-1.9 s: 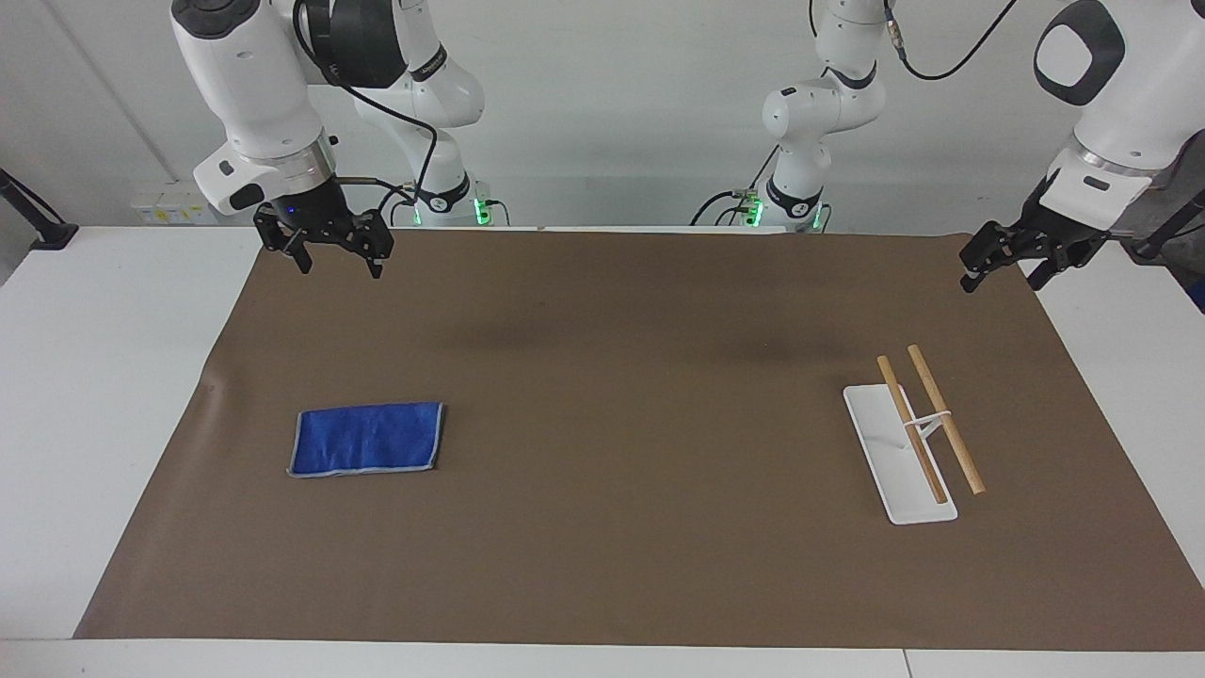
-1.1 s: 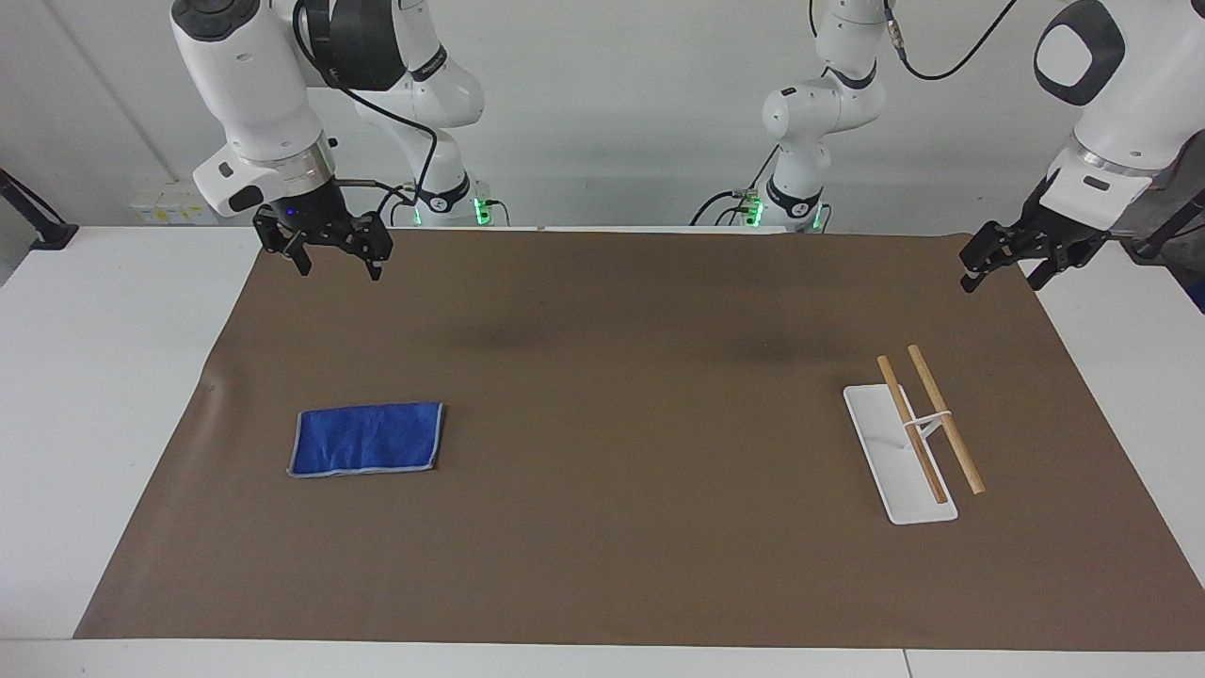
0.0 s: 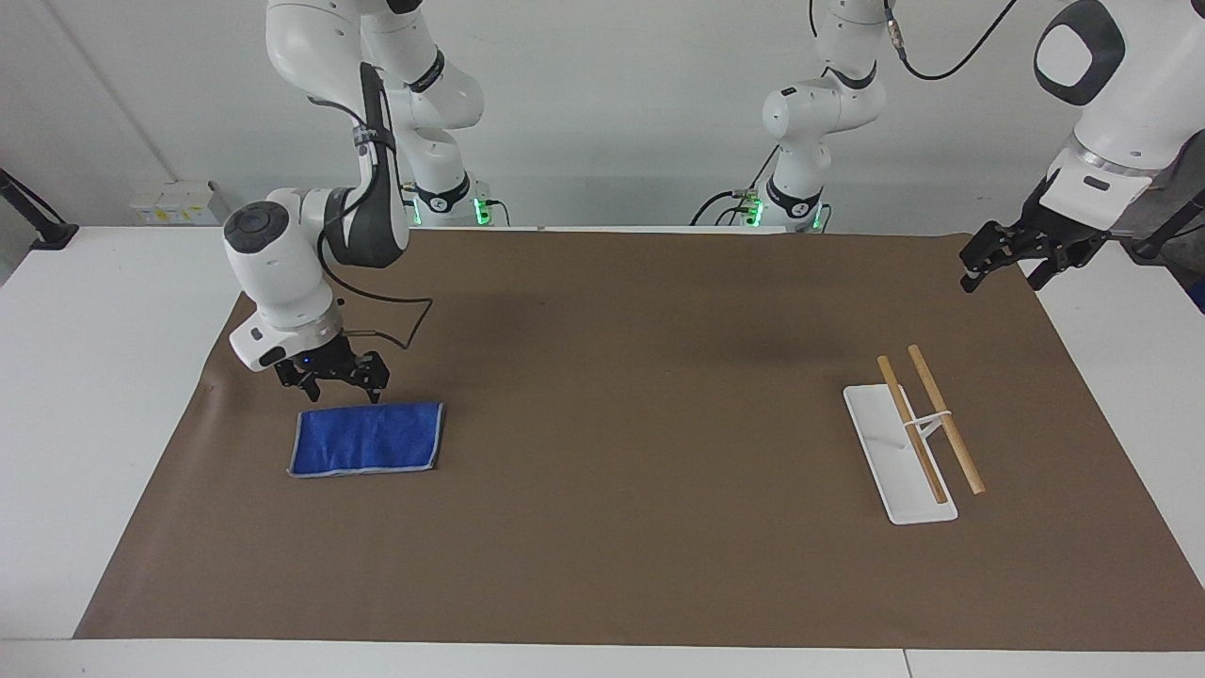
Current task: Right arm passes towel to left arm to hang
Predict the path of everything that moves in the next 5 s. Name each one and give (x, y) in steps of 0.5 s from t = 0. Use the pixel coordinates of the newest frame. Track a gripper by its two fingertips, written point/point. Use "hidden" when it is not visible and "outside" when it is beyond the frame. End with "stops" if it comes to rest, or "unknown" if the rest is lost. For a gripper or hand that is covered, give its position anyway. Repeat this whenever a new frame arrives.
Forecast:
blue towel: (367, 439) (367, 439) (367, 439) (375, 438) (404, 433) (477, 397) (526, 379) (617, 348) (670, 330) stops
robot's left gripper: (971, 288)/(1034, 285) (971, 288)/(1034, 285) (971, 288)/(1034, 285) (971, 288)/(1034, 285) (971, 288)/(1034, 285) (969, 288)/(1032, 285) (968, 288)/(1031, 285) (915, 296)/(962, 297) (820, 314)/(847, 309) (754, 311)/(766, 304) (719, 319)/(717, 311)
robot's right gripper: (320, 401)/(375, 403) (335, 430)/(388, 431) (341, 433)/(391, 434) (366, 436)/(377, 436) (391, 424)/(396, 424) (464, 380)/(469, 380) (543, 351)/(548, 350) (615, 324)/(619, 323) (665, 308)/(668, 307) stops

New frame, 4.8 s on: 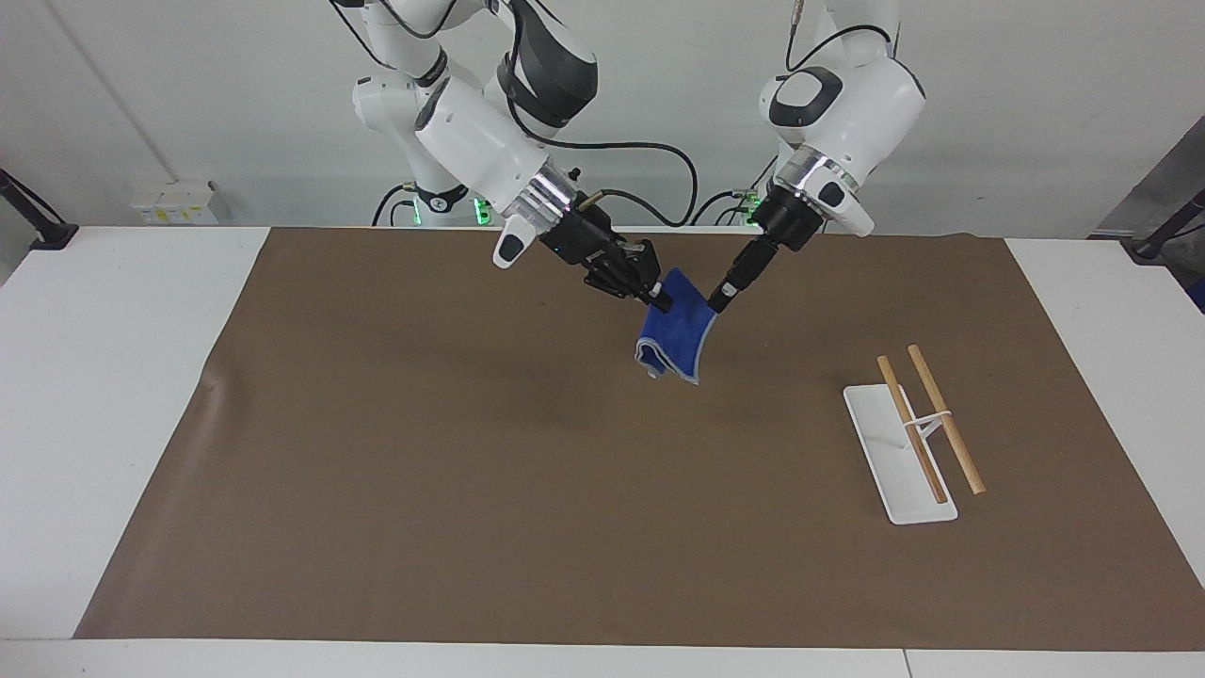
blue towel: (676, 328) (675, 328) (673, 329) (670, 330) (668, 330) (672, 330) (677, 328) (748, 364) (813, 389) (860, 393) (903, 394)
robot's left gripper: (714, 310)/(717, 302) (722, 337)/(715, 327) (724, 335)/(708, 324) (716, 337)/(700, 325) (702, 335)/(691, 326) (698, 334)/(698, 334) (709, 341)/(709, 341) (774, 367)/(774, 367) (824, 379)/(824, 379) (889, 385)/(889, 385) (949, 381)/(949, 381)
robot's right gripper: (664, 307)/(668, 306) (664, 307)/(667, 306) (662, 308)/(665, 307) (660, 309)/(664, 308) (659, 309)/(663, 308) (659, 309)/(663, 308) (658, 305)/(664, 303) (613, 302)/(645, 294) (501, 299)/(554, 295) (454, 295)/(511, 297) (415, 286)/(476, 290)

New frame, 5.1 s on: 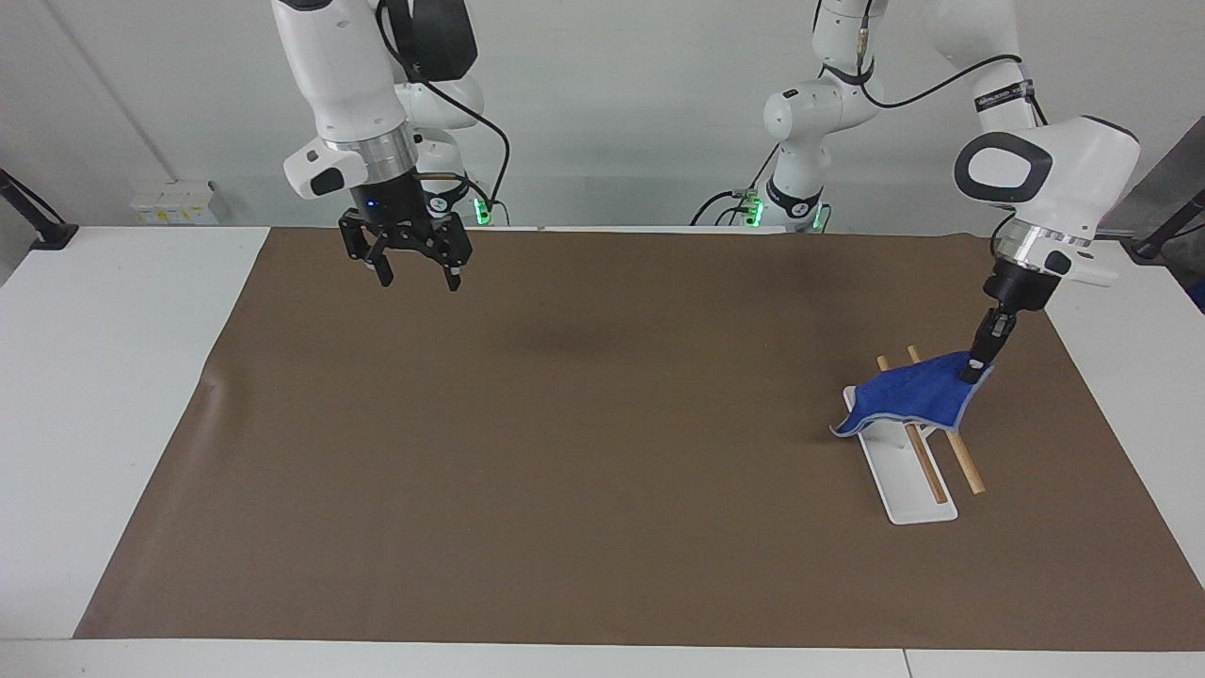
blue towel: (915, 395) (931, 398) (940, 401) (936, 404) (925, 411) (918, 412) stops
robot's left gripper: (969, 380)/(969, 380) (1013, 390)/(1013, 389) (1017, 398)/(1017, 398) (997, 401)/(997, 400) (966, 405)/(966, 404) (965, 404)/(965, 403) (964, 405)/(964, 404) (963, 406)/(966, 403) (974, 406)/(984, 396) (1003, 396)/(1017, 387) (1022, 376)/(1041, 368)
robot's right gripper: (390, 282)/(452, 286) (328, 255)/(393, 264) (307, 251)/(372, 262) stops

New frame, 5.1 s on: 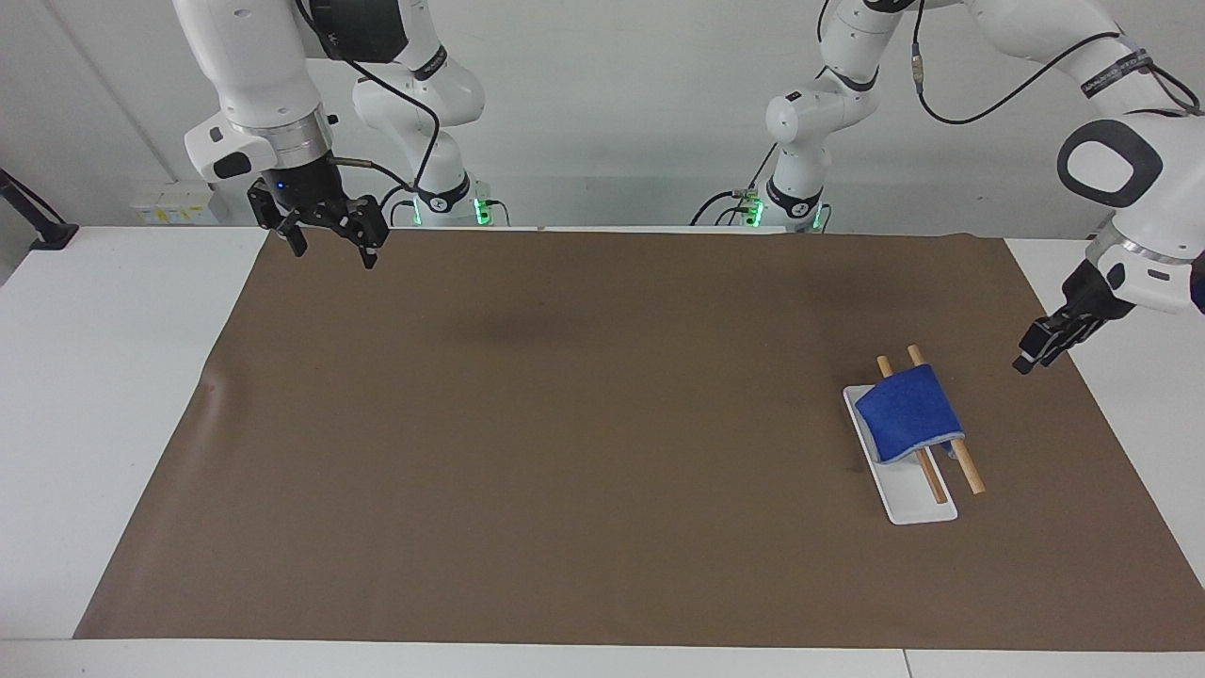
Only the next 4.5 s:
robot's left gripper: (1023, 373)/(1043, 365) (987, 347)/(1014, 339) (969, 321)/(998, 313) (970, 312)/(1005, 306) (964, 318)/(1025, 308) (964, 331)/(1024, 316) stops

